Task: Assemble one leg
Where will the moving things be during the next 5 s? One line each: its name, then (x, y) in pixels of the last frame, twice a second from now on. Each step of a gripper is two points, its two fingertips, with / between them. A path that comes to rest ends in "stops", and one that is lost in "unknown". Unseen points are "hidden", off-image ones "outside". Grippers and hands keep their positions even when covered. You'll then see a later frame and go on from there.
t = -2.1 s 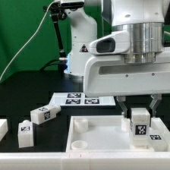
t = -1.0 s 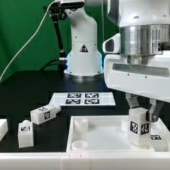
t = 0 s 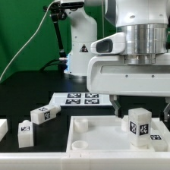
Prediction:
gripper: (125, 117)/(160, 120) (123, 119)/(157, 117) (129, 119)/(147, 118) (131, 119)/(147, 118) (133, 118)/(147, 120) (134, 118)/(145, 121) (132, 115)/(151, 121) (125, 116)/(160, 119) (122, 118)/(157, 117) (132, 118)/(147, 118) (131, 118)/(147, 118)

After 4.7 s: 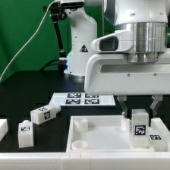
gripper: (132, 118)/(147, 118) (131, 117)/(146, 119) (135, 116)/(144, 119) (134, 115)/(144, 120) (132, 114)/(163, 120) (126, 116)/(162, 119) (128, 117)/(157, 118) (134, 117)/(149, 118) (135, 116)/(149, 118) (138, 116)/(147, 119) (130, 115)/(155, 123)

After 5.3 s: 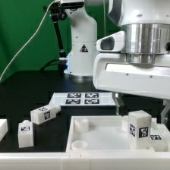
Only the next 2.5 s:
white tagged table leg: (139, 132) (139, 132) (140, 132) (141, 132) (135, 131) (129, 130)
white square tabletop: (110, 136) (110, 136) (111, 136) (111, 135) (110, 134) (108, 131)
white tagged table leg: (156, 141) (156, 141) (156, 141) (156, 141) (157, 142) (157, 147)
gripper: (126, 116)/(158, 122) (127, 117)/(162, 119) (127, 117)/(158, 118) (134, 117)/(149, 118) (128, 116)/(143, 119) (126, 115)/(138, 118)

